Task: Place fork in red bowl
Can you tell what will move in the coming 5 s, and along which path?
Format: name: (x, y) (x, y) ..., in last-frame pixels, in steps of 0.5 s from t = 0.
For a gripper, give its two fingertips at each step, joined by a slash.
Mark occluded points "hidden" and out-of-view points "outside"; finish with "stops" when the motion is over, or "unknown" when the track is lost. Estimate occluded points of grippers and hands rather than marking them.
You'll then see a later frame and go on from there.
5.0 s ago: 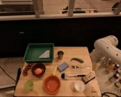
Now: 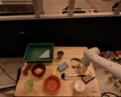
robot's right gripper: (84, 73)/(80, 62) (83, 73)/(80, 62) (84, 73)/(80, 63) (84, 74)/(81, 63) (84, 74)/(81, 63) (84, 72)/(82, 65) (84, 69)/(83, 67) (84, 69)/(83, 66) (85, 72)/(82, 63) (85, 73)/(81, 62) (84, 73)/(79, 62)

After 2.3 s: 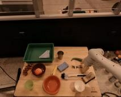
robot's right gripper: (84, 72)/(81, 65) (84, 71)/(82, 66) (84, 68)/(84, 67) (85, 71)/(82, 64) (85, 73)/(81, 61) (85, 73)/(80, 62) (83, 73)/(79, 62) (82, 73)/(77, 63) (80, 69)/(78, 66) (80, 68)/(80, 68) (81, 68)/(80, 68)

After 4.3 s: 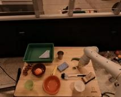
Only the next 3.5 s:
metal fork: (80, 67) (79, 67) (79, 66) (78, 66) (77, 66) (77, 66) (76, 66) (76, 65)
robot's right gripper: (80, 68)/(79, 67) (80, 68)/(80, 68) (82, 68)/(82, 67) (83, 66)/(83, 65) (83, 65)/(83, 64) (80, 65)/(80, 65) (77, 66)/(77, 66) (74, 68)/(73, 67)

